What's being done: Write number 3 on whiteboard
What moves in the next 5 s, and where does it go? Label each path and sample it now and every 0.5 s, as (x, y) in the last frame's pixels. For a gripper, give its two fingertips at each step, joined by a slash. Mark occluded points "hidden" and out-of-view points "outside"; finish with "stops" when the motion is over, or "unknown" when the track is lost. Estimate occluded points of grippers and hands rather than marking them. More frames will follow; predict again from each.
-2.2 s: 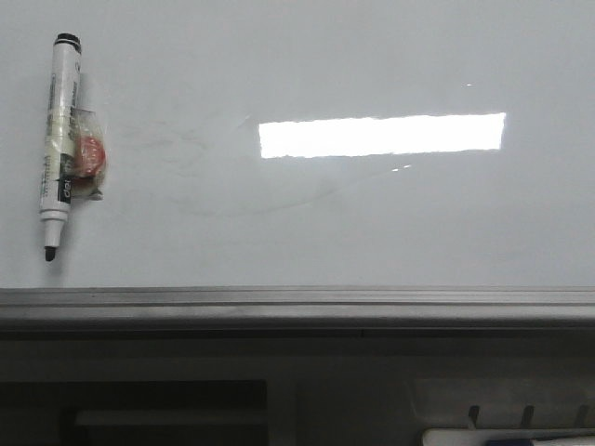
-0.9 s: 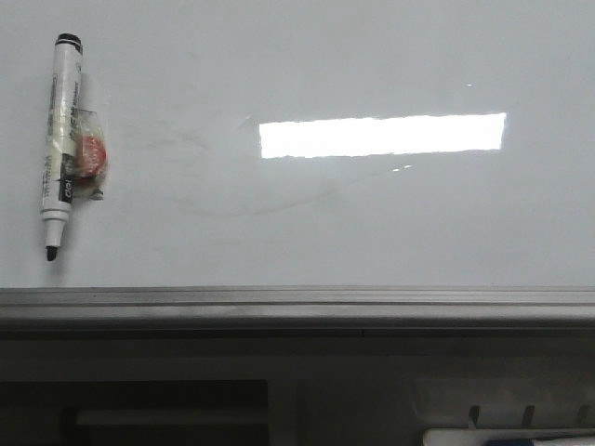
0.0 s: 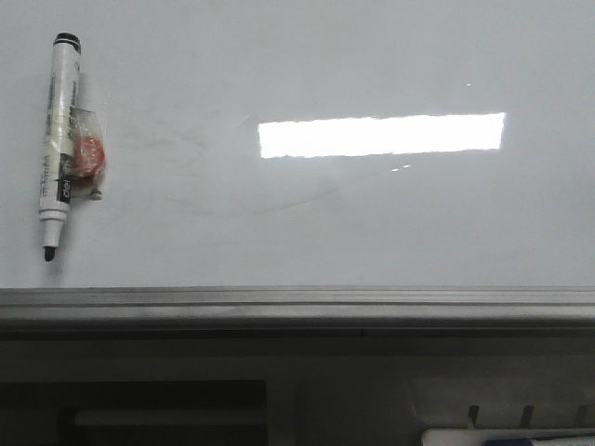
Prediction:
white marker with taped red magnet: (60, 146) (55, 141) (55, 141) (55, 141) (55, 141) (55, 141) (57, 142) (71, 151) (113, 146) (178, 100) (179, 107)
left gripper: outside outside outside outside outside outside (82, 167)/(33, 150) (108, 204)/(64, 184) (112, 227)/(87, 203) (158, 203)/(133, 156) (154, 213)/(131, 164)
right gripper: outside outside outside outside outside outside outside outside outside (558, 88)/(576, 42) (191, 119)/(223, 79)

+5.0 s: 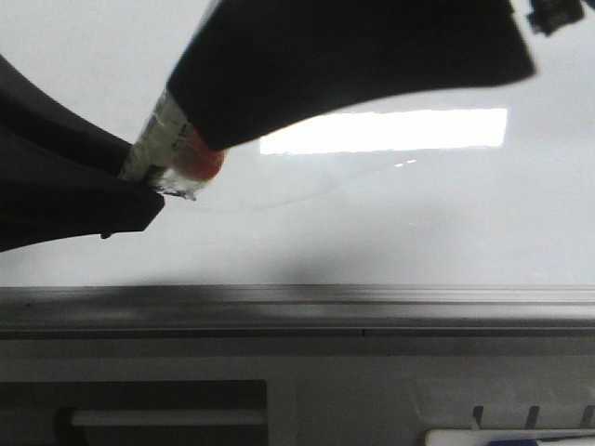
white marker with taped red magnet: (179, 107) (177, 111) (162, 124) (210, 2) (242, 4) (270, 27) (298, 49) (267, 125) (241, 98) (165, 81) (147, 69)
left gripper: (154, 213)/(131, 164) (152, 218)/(130, 168) (153, 240)/(121, 149) (33, 85)/(0, 23) (3, 33)/(0, 7) (3, 29)/(0, 6) (3, 26)/(0, 4) (3, 25)/(0, 4) (62, 82)/(37, 32) (157, 160)/(102, 88) (175, 162)/(114, 100)
right gripper: (191, 119)/(223, 79) (139, 116)/(191, 88) (158, 108)/(189, 89) outside outside outside (314, 15)/(338, 15) (266, 89)/(294, 84) (245, 52)/(276, 49) (172, 28)/(212, 25) (154, 18)/(194, 15)

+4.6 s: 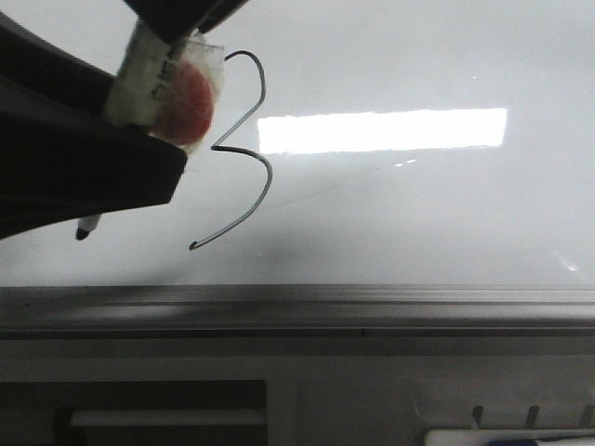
white marker with taped red magnet: (146, 79) (148, 67) (109, 63) (88, 90) (68, 116) (49, 141) (54, 147) stops
left gripper: (177, 177)/(116, 100) (175, 158)/(113, 100) (146, 130)/(93, 107) (126, 148)/(73, 97) (105, 165)/(52, 88) (86, 182)/(33, 79) (83, 134)/(31, 138) outside outside outside outside

